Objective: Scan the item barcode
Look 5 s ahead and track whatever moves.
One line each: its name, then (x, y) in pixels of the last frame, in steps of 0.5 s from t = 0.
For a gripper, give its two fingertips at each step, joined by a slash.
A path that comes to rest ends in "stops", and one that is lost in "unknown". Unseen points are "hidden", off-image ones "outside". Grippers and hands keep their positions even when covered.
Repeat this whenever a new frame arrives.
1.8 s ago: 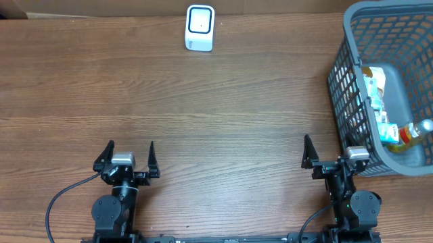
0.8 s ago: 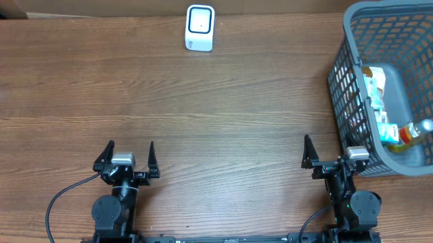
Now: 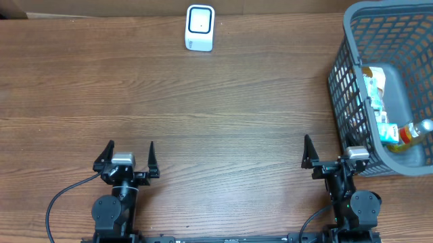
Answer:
robot's left gripper: (114, 142)/(150, 142) (113, 142)/(150, 143) (118, 140)/(155, 143) (120, 134)/(161, 148) (112, 118)/(156, 132) (129, 114)/(165, 120) (126, 119)/(160, 113) (131, 123)/(163, 116) (136, 126)/(166, 119) stops
robot's right gripper: (308, 138)/(342, 136) (309, 137)/(343, 136) (308, 137)/(342, 136) (310, 141)/(344, 137) (327, 142)/(366, 133) (329, 88)/(372, 92) (396, 78)/outside (432, 86)/outside (427, 93)/outside (364, 48)/(395, 59) (330, 73)/(361, 78)

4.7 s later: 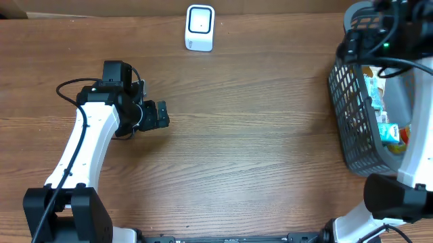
small yellow bottle with silver cap: (409, 136) (409, 136) (409, 136) (407, 133) (404, 122) (402, 113) stops
grey plastic basket: (384, 88) (384, 88) (384, 88) (386, 84) (385, 77) (383, 72) stops
robot's right gripper: (337, 56)/(372, 63) (332, 76)/(358, 80) (346, 68)/(351, 69) (348, 57)/(352, 57) (344, 41)/(347, 41) (337, 31)/(349, 33) (371, 13)/(410, 22) (430, 65)/outside (412, 87)/outside (401, 95)/(427, 106) (401, 100)/(421, 108)

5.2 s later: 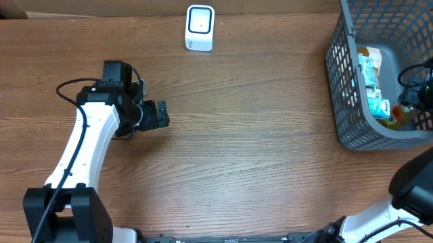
small yellow bottle with silver cap: (402, 113) (418, 80) (391, 43) (304, 25) (263, 65) (222, 104) (211, 115) (211, 115) (211, 115) hidden (210, 117)
robot's right gripper: (400, 100)/(420, 108) (410, 96)/(422, 101) (430, 0)/outside (276, 30)/(287, 28) (230, 81)/(239, 80) (207, 110)/(213, 104) (199, 120)/(216, 99) (192, 102)/(220, 81) (202, 118)/(231, 102) (209, 128)/(230, 115) (212, 123)/(220, 115)

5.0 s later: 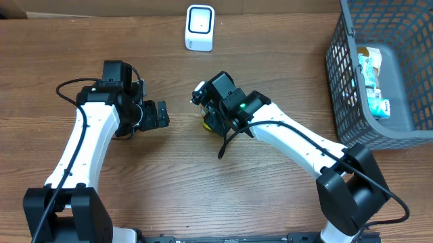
robot's left gripper: (136, 128)/(167, 120) (136, 128)/(167, 120) (136, 128)/(167, 120) (140, 104)/(170, 102) (165, 97)/(181, 122) (188, 100)/(195, 129) (199, 101)/(202, 126) (203, 108)/(206, 126) (207, 112)/(208, 121) (207, 103)/(210, 131) (214, 106)/(215, 134)
robot's right gripper: (211, 123)/(219, 115) (203, 128)/(210, 107) (186, 109)/(203, 79) (236, 75)/(269, 63) (292, 72)/(325, 76) stops

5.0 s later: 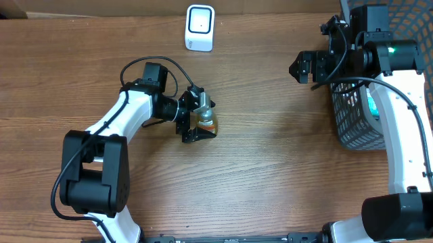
small yellow bottle with silver cap: (207, 122) (207, 122) (204, 117) (185, 97) (171, 86) (170, 84) stops
robot's left gripper: (214, 106)/(215, 134) (215, 108)/(216, 126) (207, 98)/(209, 110) (184, 72)/(189, 80) (162, 69)/(173, 73) (156, 62)/(182, 67) (144, 67)/(176, 71) (147, 68)/(179, 72) (118, 47)/(157, 45) stops
robot's right gripper: (292, 72)/(325, 77) (292, 72)/(325, 77) (292, 71)/(325, 76) (292, 71)/(325, 75) (292, 69)/(325, 74) (292, 69)/(325, 74) (292, 69)/(325, 74) (321, 9)/(362, 16) (400, 31)/outside (384, 51)/(420, 73) (377, 82)/(409, 104)

